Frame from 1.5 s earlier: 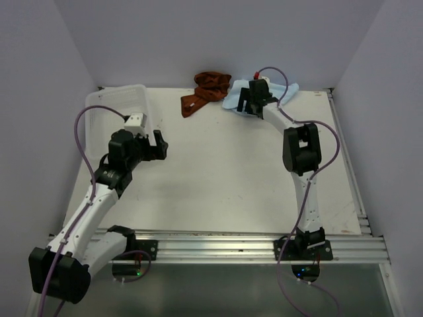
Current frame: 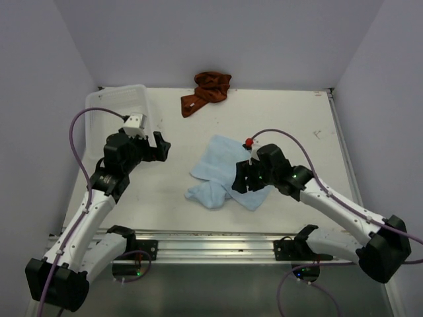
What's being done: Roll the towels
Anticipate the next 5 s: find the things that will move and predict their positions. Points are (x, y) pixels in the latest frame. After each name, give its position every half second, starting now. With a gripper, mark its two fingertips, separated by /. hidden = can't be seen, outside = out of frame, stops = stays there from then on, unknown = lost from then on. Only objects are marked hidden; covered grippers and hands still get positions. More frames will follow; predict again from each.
light blue towel: (230, 173) (230, 173) (230, 173) (230, 173) (230, 173) (232, 172) (233, 173) (237, 175) (242, 177) stops
robot's left gripper: (147, 141)/(169, 144) (154, 143)/(175, 147) (128, 137)/(153, 136) (125, 137)/(150, 135) (130, 138)/(154, 137) (132, 138)/(156, 138) (132, 138)/(157, 138) (159, 145)/(178, 148) (183, 177)/(198, 180) (188, 192)/(200, 196) (195, 192)/(200, 194)
robot's right gripper: (233, 187)/(244, 183) (241, 178)/(249, 175) (201, 178)/(208, 173) (188, 176)/(194, 170) (195, 167)/(199, 165) (198, 168)/(198, 168) (195, 156)/(195, 156) (267, 142)/(267, 142) (297, 158)/(297, 158) (293, 160)/(293, 160) (292, 160)/(292, 160)

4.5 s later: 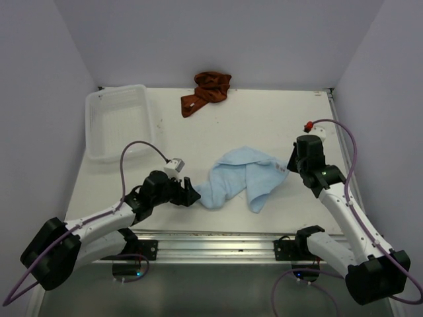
robot's left gripper: (188, 192)/(200, 195) (196, 193)/(200, 195) (197, 179)/(197, 179) (173, 142)/(173, 142) (181, 179)/(181, 179) (192, 180)/(196, 181) (188, 180)/(198, 183) (185, 198)/(195, 201) (186, 203)/(196, 208) stops
robot's right gripper: (293, 160)/(293, 160) (292, 160)/(292, 160) (292, 156)/(292, 156) (304, 128)/(304, 128) (302, 146)/(302, 146) (299, 151)/(299, 151) stops

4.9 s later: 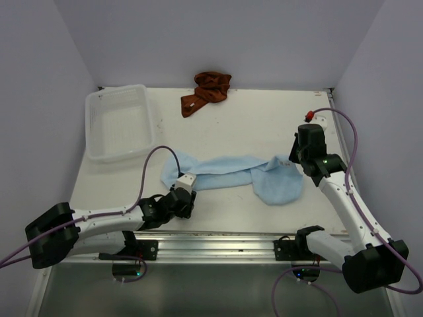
light blue towel: (241, 177) (241, 177) (241, 176) (241, 172) (244, 146) (231, 134) (235, 161) (232, 173) (231, 162) (231, 164) (230, 168)
robot's left gripper: (185, 202)/(193, 205) (185, 200)/(192, 203) (189, 197)/(189, 197) (173, 156)/(173, 156) (144, 115)/(144, 115) (133, 116)/(133, 116) (114, 130)/(114, 130) (136, 135)/(136, 135) (147, 130)/(147, 130) (148, 137)/(148, 137) (149, 147)/(149, 147)
robot's right gripper: (296, 152)/(296, 152) (296, 152)/(296, 152) (296, 152)/(296, 152) (301, 141)/(301, 141) (327, 106)/(327, 106) (342, 100)/(342, 100) (358, 119)/(358, 119) (334, 127)/(334, 127) (322, 116)/(322, 116) (320, 131)/(320, 131) (324, 139)/(324, 139)

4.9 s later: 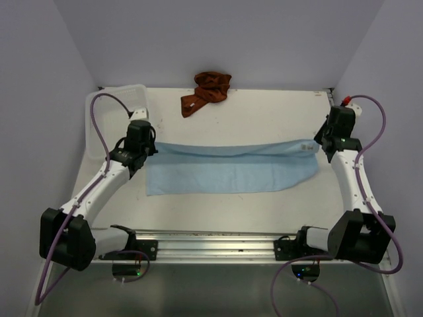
robot's left gripper: (149, 145)/(149, 145) (148, 158)/(148, 158) (147, 160)/(147, 160) (149, 163)/(152, 163) (146, 163)/(155, 160) (151, 160)/(159, 158) (158, 144)/(169, 142) (164, 135)/(176, 135) (165, 136)/(178, 137) stops
robot's right gripper: (324, 137)/(324, 137) (325, 149)/(325, 149) (323, 160)/(323, 160) (321, 165)/(321, 165) (319, 167)/(319, 167) (316, 162)/(325, 169) (317, 164)/(329, 172) (310, 156)/(321, 162) (307, 156)/(320, 163) (311, 146)/(313, 147) (302, 137)/(316, 145)

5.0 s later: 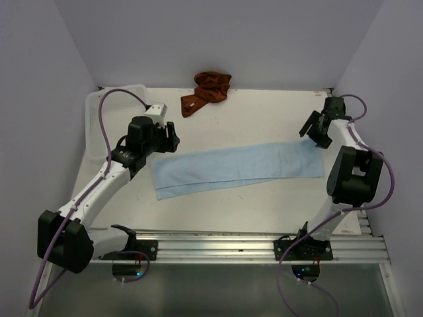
light blue towel: (237, 167) (237, 167) (237, 167) (237, 167) (231, 167) (222, 167) (212, 168) (202, 169) (199, 169) (197, 171) (196, 172)
robot's left gripper: (166, 139)/(179, 140) (168, 139)/(181, 141) (168, 140)/(182, 142) (169, 141)/(182, 143) (167, 141)/(181, 143) (164, 138)/(179, 140) (162, 138)/(178, 140) (158, 136)/(175, 139) (156, 136)/(173, 138) stops
robot's right gripper: (302, 137)/(316, 145) (310, 151)/(322, 158) (309, 154)/(321, 159) (310, 154)/(311, 155) (300, 145)/(301, 146) (271, 137)/(272, 137) (235, 140)/(236, 139) (207, 143)/(208, 143) (194, 146)/(195, 146) (185, 152)/(185, 152) (177, 153)/(177, 153)

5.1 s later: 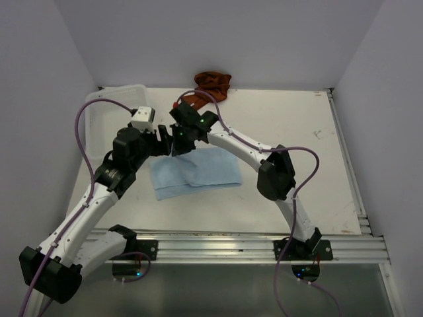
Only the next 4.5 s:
light blue towel: (196, 172) (192, 172) (188, 173) (186, 174) (186, 174) (186, 174) (186, 174) (186, 174) (186, 174) (183, 179)
robot's left gripper: (155, 135)/(172, 137) (155, 135)/(173, 138) (156, 138)/(174, 140) (156, 137)/(174, 139) (156, 137)/(174, 139) (156, 137)/(174, 139) (156, 137)/(174, 140) (157, 138)/(175, 141) (156, 140)/(174, 142) (144, 133)/(164, 135)
robot's right gripper: (174, 155)/(174, 155) (167, 159)/(168, 159) (157, 170)/(164, 170) (161, 170)/(168, 171) (166, 174)/(174, 175) (162, 177)/(171, 178) (161, 179)/(169, 179) (161, 184)/(167, 184) (160, 185)/(165, 184) (157, 197)/(162, 195)

